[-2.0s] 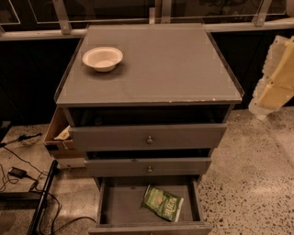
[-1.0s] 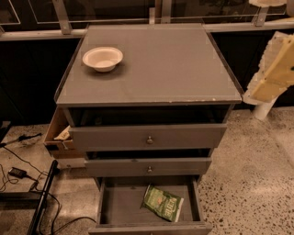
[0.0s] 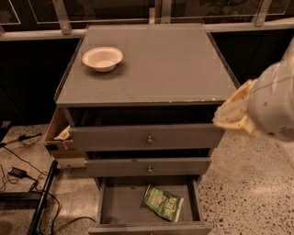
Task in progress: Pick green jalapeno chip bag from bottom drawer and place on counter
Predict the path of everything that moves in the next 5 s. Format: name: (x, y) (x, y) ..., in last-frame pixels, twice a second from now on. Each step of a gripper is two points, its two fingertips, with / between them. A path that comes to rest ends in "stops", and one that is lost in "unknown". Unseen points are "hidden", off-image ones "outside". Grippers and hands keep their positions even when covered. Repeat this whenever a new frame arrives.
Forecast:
robot gripper with yellow fingers: (214, 122)/(216, 117) (212, 126)/(213, 120) (203, 141)/(205, 136) (186, 171)/(188, 167) (174, 194)/(175, 190) (176, 193)/(177, 190) (181, 192)/(183, 189) (182, 192)/(183, 189) (180, 202)/(181, 199) (178, 203)/(179, 200) (172, 207)/(173, 204)

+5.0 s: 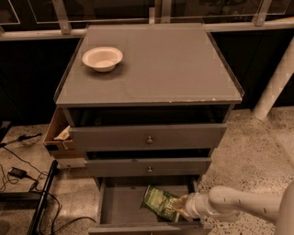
robot gripper with yellow fingers: (172, 207)/(173, 204) (167, 209)/(168, 205) (164, 208)/(165, 205) (162, 211)/(166, 202) (158, 222)/(168, 193) (153, 217)/(162, 194) (148, 217)/(157, 191) (148, 214)/(156, 190) (150, 207)/(156, 192) (150, 206)/(153, 195) (150, 207)/(153, 199)

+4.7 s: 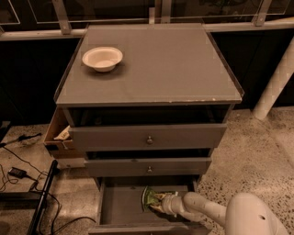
green jalapeno chip bag: (160, 201) (160, 205) (161, 204) (162, 204) (164, 197) (165, 187) (166, 183) (166, 182) (164, 174) (163, 167) (164, 154)
robot gripper with yellow fingers: (150, 206)/(153, 196) (151, 208)/(153, 200) (152, 209)/(153, 200) (153, 208)/(154, 200) (154, 202)/(156, 193) (155, 193)/(157, 184) (155, 189)/(158, 179) (154, 187)/(156, 176) (151, 180)/(154, 168) (150, 174)/(152, 161) (149, 161)/(152, 147)

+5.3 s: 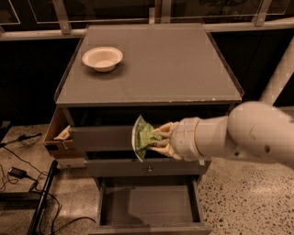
green jalapeno chip bag: (165, 140) (164, 125) (162, 110) (156, 93) (151, 78) (148, 67) (151, 65) (153, 71) (152, 73) (152, 76) (152, 77)
robot gripper with yellow fingers: (148, 147)/(152, 133) (144, 132)/(149, 117) (141, 117)/(146, 101) (136, 101)/(141, 85) (133, 84)/(137, 69) (133, 72)/(136, 59) (136, 69)/(140, 57) (139, 74)/(142, 63) (139, 77)/(141, 66) (138, 80)/(141, 68) (137, 84)/(143, 65)

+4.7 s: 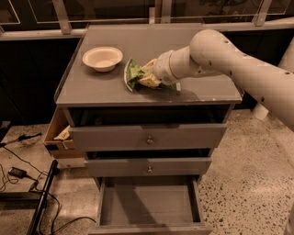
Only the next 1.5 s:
robot gripper with yellow fingers: (138, 81)/(141, 69) (136, 86)/(144, 63) (134, 90)/(147, 56) (133, 93)/(149, 52)

